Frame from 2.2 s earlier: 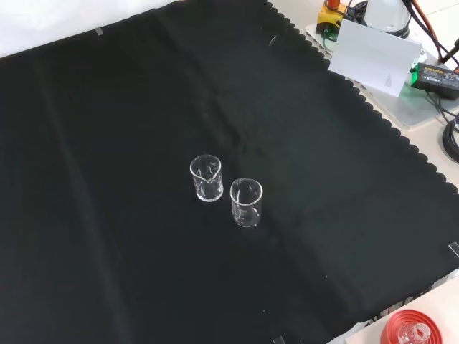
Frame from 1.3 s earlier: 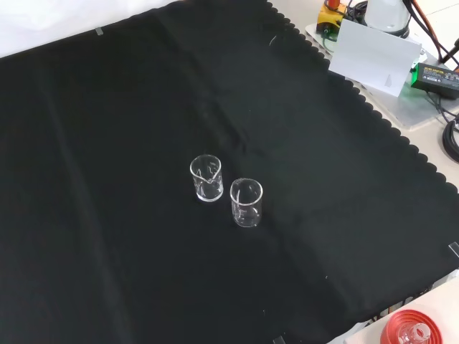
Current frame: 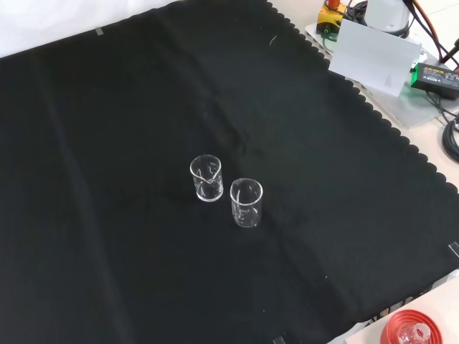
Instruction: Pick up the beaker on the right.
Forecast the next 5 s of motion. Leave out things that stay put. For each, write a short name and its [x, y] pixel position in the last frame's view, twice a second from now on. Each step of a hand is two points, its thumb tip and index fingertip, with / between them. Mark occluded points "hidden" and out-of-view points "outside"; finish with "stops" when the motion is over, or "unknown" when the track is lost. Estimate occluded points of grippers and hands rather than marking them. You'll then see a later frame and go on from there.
white and black robot hand: outside [196, 32]/[157, 30] [192, 60]/[147, 57] [185, 89]/[137, 88] [186, 108]/[137, 110] [192, 115]/[142, 121] [202, 119]/[153, 130] [210, 124]/[162, 138] [214, 131]/[167, 146] [218, 139]/[170, 155] [220, 145]/[172, 162]

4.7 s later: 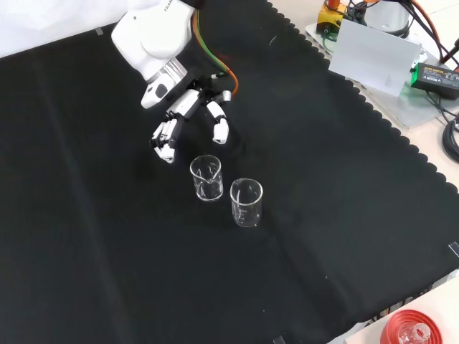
white and black robot hand: [219, 141]/[171, 158] [221, 147]/[173, 165] [225, 156]/[178, 174] [226, 158]/[179, 176] [227, 161]/[180, 179] [228, 165]/[181, 182] [228, 168]/[182, 185] [228, 171]/[183, 187] [228, 173]/[184, 190] [228, 175]/[185, 192] [228, 177]/[186, 193]

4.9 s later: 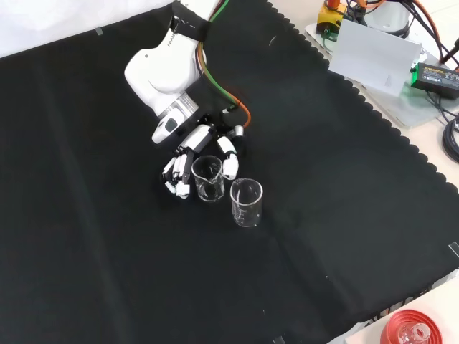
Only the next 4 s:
clear glass beaker: [209, 178] [208, 178] [208, 178] [207, 178] [209, 177] [212, 174] [203, 163] [200, 153] [204, 147]
white and black robot hand: [229, 177]/[186, 193] [227, 176]/[186, 192] [227, 178]/[188, 193] [227, 179]/[189, 194] [230, 179]/[195, 191] [234, 177]/[202, 187] [224, 168]/[191, 175] [222, 158]/[189, 166] [227, 152]/[193, 160]

